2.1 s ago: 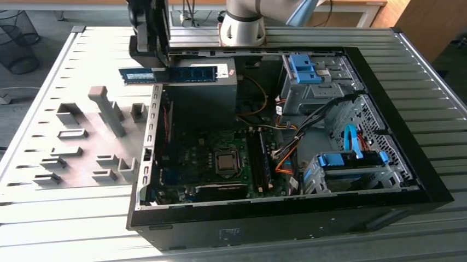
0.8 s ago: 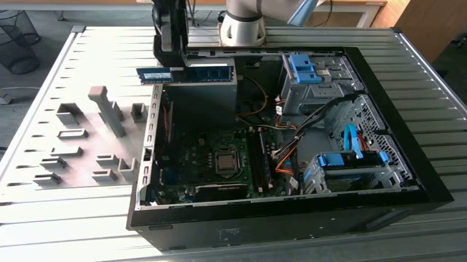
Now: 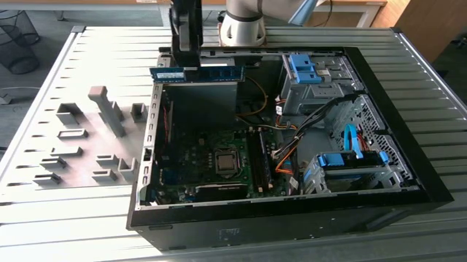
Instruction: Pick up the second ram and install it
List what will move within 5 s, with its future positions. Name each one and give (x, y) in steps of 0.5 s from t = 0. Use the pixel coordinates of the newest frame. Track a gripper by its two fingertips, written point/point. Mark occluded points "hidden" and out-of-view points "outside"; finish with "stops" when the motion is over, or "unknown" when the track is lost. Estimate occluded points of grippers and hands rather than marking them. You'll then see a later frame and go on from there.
blue RAM stick: (198, 74) (207, 74) (216, 74) (225, 74) (235, 74) (245, 74) (248, 74) stops
gripper: (193, 81)/(193, 83) (202, 81)/(202, 82) (212, 80)/(212, 82) (220, 80)/(220, 82) (229, 80)/(229, 82) (238, 80)/(238, 82) (243, 80)/(243, 82) stops

